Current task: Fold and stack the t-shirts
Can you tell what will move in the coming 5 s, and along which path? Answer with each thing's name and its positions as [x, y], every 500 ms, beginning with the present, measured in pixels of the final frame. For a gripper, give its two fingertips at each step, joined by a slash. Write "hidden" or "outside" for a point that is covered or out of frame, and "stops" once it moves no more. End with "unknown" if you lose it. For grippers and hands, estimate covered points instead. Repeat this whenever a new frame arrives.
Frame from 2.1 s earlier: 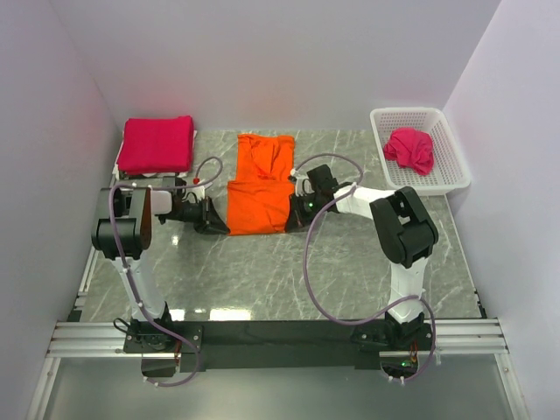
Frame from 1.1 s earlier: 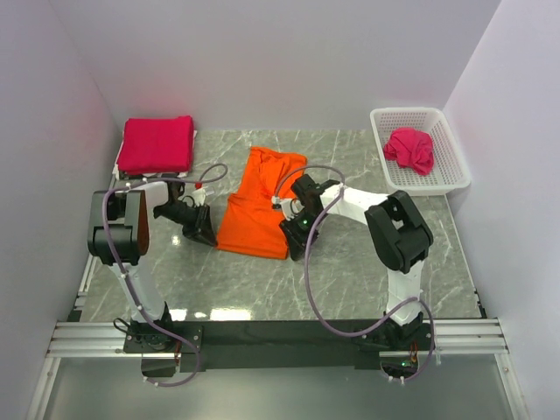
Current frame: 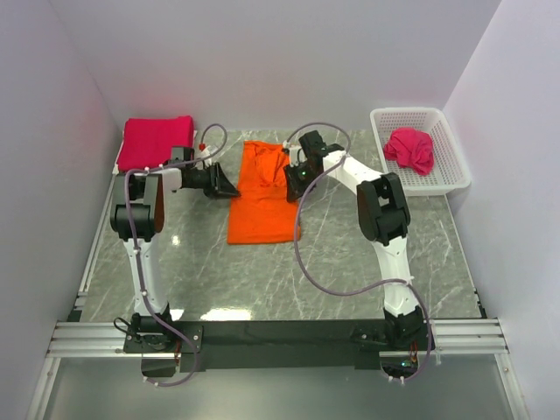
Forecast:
orange t-shirt: [266, 193] [266, 193] [266, 193] [266, 193] [266, 193] [266, 199] [267, 225] [268, 231] [267, 224] [269, 216] [278, 209]
robot's left gripper: [237, 194]/[239, 193] [215, 194]/[221, 206] [225, 237]/[224, 255] [232, 238]/[231, 247] [232, 240]/[232, 240] [229, 245]/[229, 245] [224, 264]/[224, 264] [223, 245]/[223, 245] [233, 200]/[233, 200] [244, 183]/[244, 183] [226, 175]/[232, 179]
robot's right gripper: [286, 200]/[290, 199] [302, 222]/[308, 210] [291, 244]/[291, 231] [294, 248]/[293, 237] [292, 240]/[292, 235] [294, 245]/[294, 245] [300, 266]/[300, 266] [304, 250]/[304, 250] [305, 217]/[305, 217] [306, 201]/[306, 201] [308, 178]/[312, 172]

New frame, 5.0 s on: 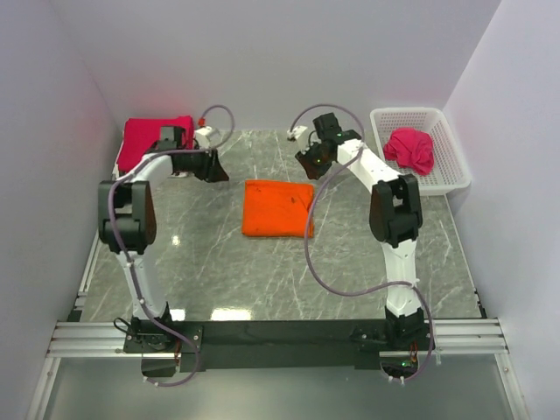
robot's left gripper: [224, 175]/[230, 178] [235, 197]/[242, 195] [242, 208]/[248, 206] [243, 208]/[243, 208] [239, 210]/[244, 207] [249, 209]/[253, 207] [249, 215]/[250, 214] [256, 187]/[263, 198] [301, 220]/[300, 236] [309, 225]/[307, 238] [312, 232]/[312, 232]
robot's right gripper: [308, 177]/[313, 172] [312, 192]/[316, 192] [306, 203]/[310, 204] [310, 196]/[310, 196] [314, 197]/[319, 198] [311, 208]/[315, 209] [309, 216]/[309, 216] [308, 183]/[314, 183] [306, 181]/[315, 184] [305, 185]/[312, 188] [307, 185]/[308, 185]

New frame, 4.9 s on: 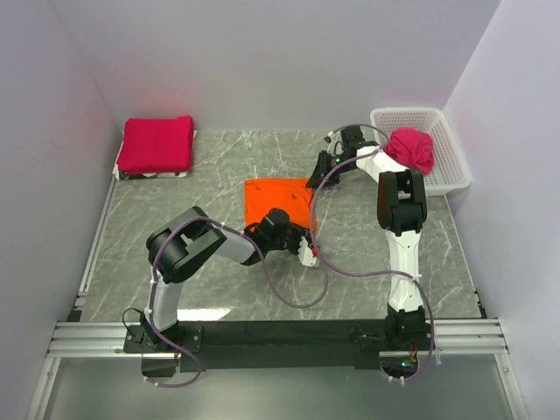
robot's left gripper: [313, 231]/[312, 233] [310, 238]/[310, 238] [311, 232]/[310, 242] [261, 180]/[263, 185] [267, 193]/[268, 191] [258, 189]/[259, 188] [270, 217]/[271, 215] [267, 215]/[268, 214] [265, 231]/[267, 229] [190, 177]/[206, 178] [130, 163]/[155, 155]
robot's right gripper: [307, 185]/[309, 187] [307, 183]/[307, 183] [304, 183]/[309, 185] [312, 159]/[316, 161] [293, 180]/[294, 181] [298, 183]/[299, 184] [286, 216]/[287, 217] [288, 213]/[288, 214] [293, 228]/[294, 229] [275, 214]/[285, 208] [248, 236]/[253, 225]

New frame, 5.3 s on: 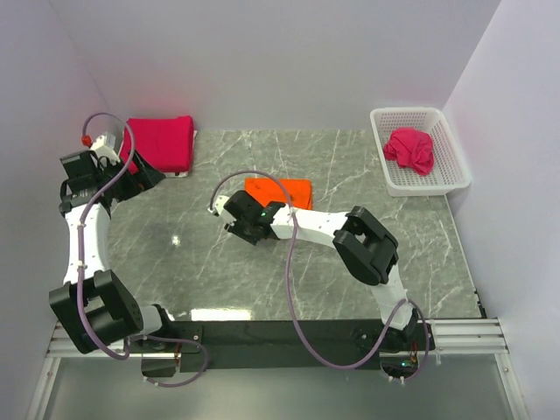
orange t-shirt: [277, 207] [277, 207] [277, 207] [278, 205] [278, 203] [278, 202] [278, 202] [265, 187] [230, 154] [205, 136] [194, 130]
robot's left gripper: [141, 187]/[163, 175] [163, 209]/[179, 195] [166, 206]/[181, 192] [211, 229]/[223, 215] [243, 210]/[252, 194] [254, 203]/[260, 188] [261, 195]/[264, 187] [256, 174]/[258, 173] [221, 130]/[223, 130] [198, 116]/[200, 116] [191, 111]/[193, 110]
robot's right gripper: [249, 236]/[254, 228] [250, 238]/[254, 229] [251, 233]/[252, 231] [253, 222]/[253, 222] [254, 217]/[254, 217] [253, 209]/[253, 209] [253, 209]/[253, 209] [264, 203]/[283, 189] [290, 192]/[311, 182] stops

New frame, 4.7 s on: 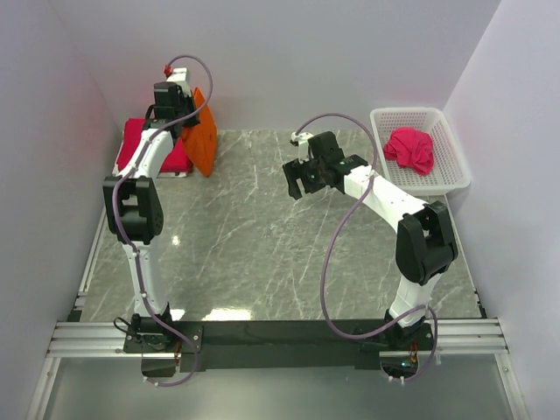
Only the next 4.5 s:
orange t-shirt: [200, 134] [193, 128] [185, 123] [174, 122] [167, 129] [160, 136] [157, 140] stops
robot's left gripper: [195, 113]/[198, 113] [191, 111]/[193, 110] [180, 99]/[182, 99] [166, 101]/[168, 100] [148, 120]/[150, 120] [128, 127]/[139, 125] [107, 130]/[114, 128] [125, 150]/[130, 149] [103, 152]/[129, 146] [152, 147]/[182, 151]
robot's right gripper: [289, 194]/[309, 183] [289, 196]/[309, 185] [289, 198]/[308, 187] [288, 198]/[308, 187] [287, 198]/[307, 188] [288, 201]/[307, 190] [288, 201]/[307, 191] [292, 205]/[312, 195] [316, 194]/[339, 184] [351, 186]/[379, 180]

